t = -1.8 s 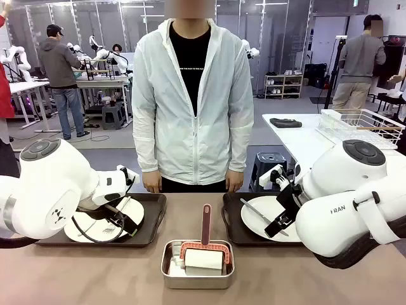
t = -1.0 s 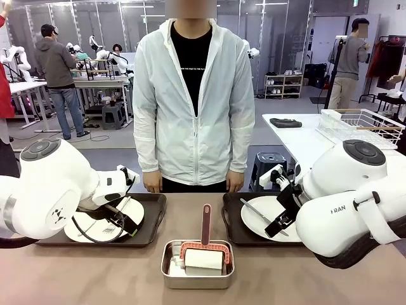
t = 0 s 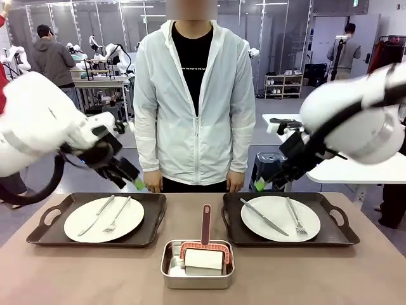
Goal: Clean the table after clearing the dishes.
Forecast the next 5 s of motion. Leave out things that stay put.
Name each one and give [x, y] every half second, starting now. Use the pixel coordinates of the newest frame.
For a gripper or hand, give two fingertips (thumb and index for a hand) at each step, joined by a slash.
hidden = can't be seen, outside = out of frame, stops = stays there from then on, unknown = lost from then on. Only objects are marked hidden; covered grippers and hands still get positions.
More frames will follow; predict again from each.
dark brown tray: [100, 220] [100, 220] [100, 220] [100, 220] [100, 220] [105, 216] [111, 211] [186, 180] [270, 148] [287, 143] [301, 139]
white plate: [104, 219] [104, 219] [104, 219] [104, 219] [104, 219] [109, 215] [114, 211] [188, 179] [270, 146] [287, 140] [300, 136]
silver knife: [96, 216] [96, 216] [96, 216] [96, 216] [96, 216] [101, 212] [106, 207] [180, 178] [263, 147] [283, 140] [298, 136]
silver fork: [117, 216] [117, 216] [117, 216] [117, 216] [117, 216] [121, 212] [125, 208] [196, 176] [273, 144] [286, 137] [297, 133]
hand on the left: [161, 189]/[157, 194] [161, 189]/[157, 194] [151, 189]/[148, 194] [141, 188]/[138, 194] [131, 187]/[129, 194] [108, 188]/[103, 193] [85, 189]/[77, 192] [149, 171]/[143, 175] [231, 153]/[226, 158] [273, 148]/[269, 154] [300, 145]/[296, 150]
hand on the right: [228, 189]/[232, 193] [228, 189]/[232, 193] [221, 187]/[224, 192] [213, 186]/[215, 191] [206, 185]/[207, 190] [190, 187]/[193, 192] [173, 189]/[179, 194] [215, 161]/[221, 164] [264, 132]/[271, 132] outside outside
robot's left gripper: [141, 188]/[124, 185] [84, 149]/[86, 169] [10, 141]/[21, 166] outside outside outside outside outside outside outside [15, 137]/[18, 153]
robot's right gripper: [277, 186]/[258, 187] [296, 174]/[292, 151] [374, 181]/[378, 155] outside outside stops

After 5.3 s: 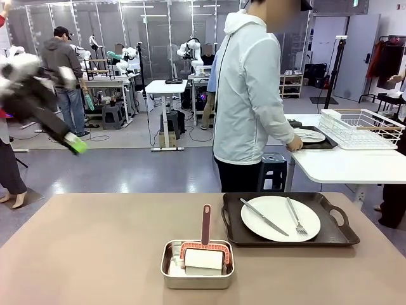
silver knife: [302, 136] [303, 136] [303, 136] [303, 136] [303, 136] [303, 131] [304, 113] [304, 96] [302, 95] [298, 91] [296, 102]
dark gray cloth: [285, 123] [285, 123] [285, 123] [285, 123] [284, 123] [283, 118] [293, 108] [302, 98] [301, 100] [301, 91] [297, 105]
hand on the left: [302, 144]/[299, 149] [292, 150]/[288, 155] [279, 156]/[275, 160] [295, 139]/[297, 140] [302, 134]/[306, 135] [305, 127]/[307, 129] [302, 114]/[304, 117] [299, 101]/[301, 105] [297, 98]/[299, 103] [294, 98]/[296, 102] [295, 102]/[297, 105]
hand on the right: outside outside outside outside outside outside outside [303, 88]/[308, 91] [299, 91]/[305, 94] [296, 83]/[302, 85] [296, 98]/[303, 101]
robot's left gripper: [80, 148]/[78, 151] [134, 213]/[133, 199] [132, 203]/[130, 190] [169, 207]/[174, 189] [195, 209]/[202, 194] [202, 207]/[209, 198] [203, 218]/[209, 210] [205, 224]/[210, 217] [206, 229]/[208, 226] [205, 229]/[207, 227] [206, 225]/[206, 223]

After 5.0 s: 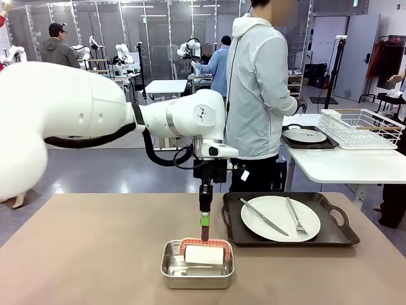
pink lint roller: [205, 242] [197, 201] [175, 201] [152, 201] [145, 206] [144, 211] [144, 222] [129, 227] [101, 227] [80, 223] [59, 219]
silver knife: [296, 102] [329, 86] [332, 99] [334, 112] stops
silver fork: [304, 133] [304, 133] [304, 133] [304, 133] [304, 133] [303, 130] [304, 120] [306, 106] [310, 95] [308, 97] [306, 99]
dark gray cloth: [297, 105] hidden hidden hidden hidden hidden [295, 118] [304, 106] [303, 94] [302, 97] [301, 100]
hand on the left: [295, 102]/[297, 105] [326, 91]/[328, 94] [320, 109]/[320, 112] [314, 127]/[312, 130] [303, 134]/[300, 138] [305, 130]/[302, 134] [305, 117]/[303, 122] [303, 105]/[303, 110] [307, 95]/[308, 98] [306, 97]/[307, 101] [305, 99]/[306, 104]
hand on the right: [296, 98]/[303, 101] outside outside outside outside outside outside [299, 100]/[306, 102] [296, 89]/[303, 90] [294, 91]/[302, 92] [293, 93]/[301, 94]
robot's left gripper: [206, 225]/[206, 223] [194, 181]/[192, 180] [137, 175]/[132, 176] [140, 188]/[135, 191] [136, 193]/[131, 196] [133, 199]/[129, 203] [135, 211]/[131, 215] [119, 218]/[116, 222] [86, 220]/[84, 224] [49, 216]/[46, 220] [41, 210]/[37, 213]

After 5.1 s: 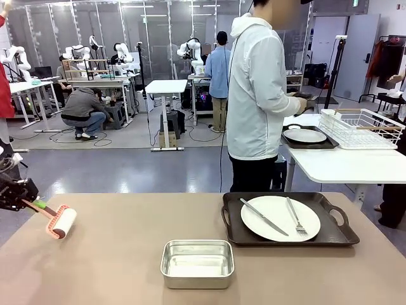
pink lint roller: [55, 219] [53, 198] [53, 200] [53, 201] [85, 201] [144, 213] [176, 232] [190, 234] [195, 238] [196, 243] [197, 245]
white plate: [305, 136] [305, 136] [305, 136] [305, 136] [305, 136] [304, 135] [303, 126] [306, 119] [306, 116] [306, 115] [309, 116]
silver fork: [306, 99] [302, 101] [312, 103] [331, 108] [332, 114] stops
dark gray cloth: [301, 101] [302, 102] [289, 104] hidden hidden hidden hidden [306, 110] [314, 113] [314, 109] [313, 113]
hand on the left: [304, 100]/[306, 104] [298, 98]/[300, 102] [313, 102]/[314, 105] [335, 98]/[336, 104] [331, 108]/[331, 114] [320, 125]/[318, 131] [306, 123]/[304, 130] [307, 114]/[306, 121] stops
hand on the right: [293, 93]/[301, 95] [296, 93]/[303, 97] outside outside outside outside outside outside [314, 109]/[322, 112] [304, 105]/[312, 107] outside
robot's left gripper: [42, 207]/[37, 210] [41, 184]/[36, 187] [40, 187]/[35, 190] [41, 187]/[36, 190] [76, 177]/[71, 177] [143, 199]/[141, 195] [176, 216]/[177, 211] [192, 216]/[192, 211] [196, 222]/[196, 217] [197, 230]/[197, 226] [196, 225]/[196, 211]

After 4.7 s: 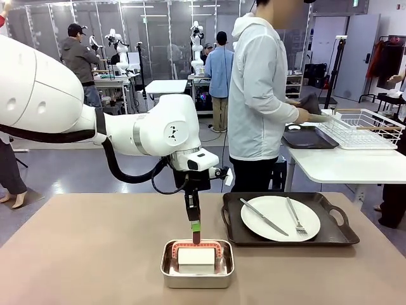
white plate: [308, 116] [310, 115] [335, 114] [360, 113] [375, 115] stops
dark gray cloth: [308, 105] [317, 118] hidden hidden hidden hidden [294, 111] [290, 118] stops
hand on the left: [308, 112]/[307, 120] [311, 112]/[310, 119] [339, 105]/[340, 111] [367, 98]/[370, 103] [386, 97]/[390, 102] [379, 112]/[382, 116] [322, 137]/[320, 144] [283, 154]/[278, 159] [271, 159]/[266, 163] [268, 158]/[262, 162] [242, 161]/[238, 165]
robot's left gripper: [197, 230]/[197, 223] [198, 221]/[198, 206] [199, 217]/[199, 201] [199, 218]/[199, 202] [200, 217]/[199, 201] [195, 161]/[185, 162] [114, 113]/[107, 133] [13, 149]/[12, 175] outside outside outside

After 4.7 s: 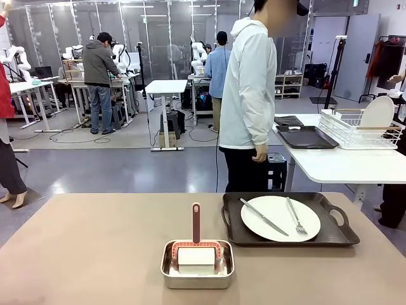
dark brown tray: [287, 219] [287, 219] [287, 219] [287, 219] [287, 219] [285, 218] [272, 210] [242, 185] [266, 147] [295, 132] [303, 133]
white plate: [280, 219] [280, 219] [280, 219] [280, 219] [280, 219] [279, 218] [268, 209] [241, 183] [268, 146] [294, 130] [302, 130]
silver knife: [265, 218] [265, 218] [265, 218] [265, 218] [265, 218] [264, 217] [255, 210] [231, 185] [259, 147] [291, 131] [301, 131]
silver fork: [296, 217] [296, 217] [296, 217] [296, 217] [296, 217] [295, 216] [282, 207] [252, 179] [271, 143] [296, 128] [302, 128]
hand on the left: [265, 158]/[259, 161] [227, 164]/[223, 167] [190, 170]/[187, 174] [186, 177]/[185, 182] [196, 185]/[196, 193] [222, 195]/[219, 205] [213, 194]/[210, 202] [190, 177]/[189, 184] [228, 151]/[224, 156] [277, 136]/[273, 142] [297, 136]/[294, 142]
hand on the right: outside outside [238, 168]/[240, 172] [265, 171]/[270, 174] [300, 180]/[307, 183] [324, 202]/[333, 204] [298, 190]/[307, 190] [258, 163]/[264, 161] [263, 133]/[270, 133] [275, 121]/[279, 119] [278, 118]/[282, 116]
robot's right gripper: outside outside outside outside outside outside outside outside outside/[405, 125] [325, 139]/[318, 133] [273, 168]/[267, 174]

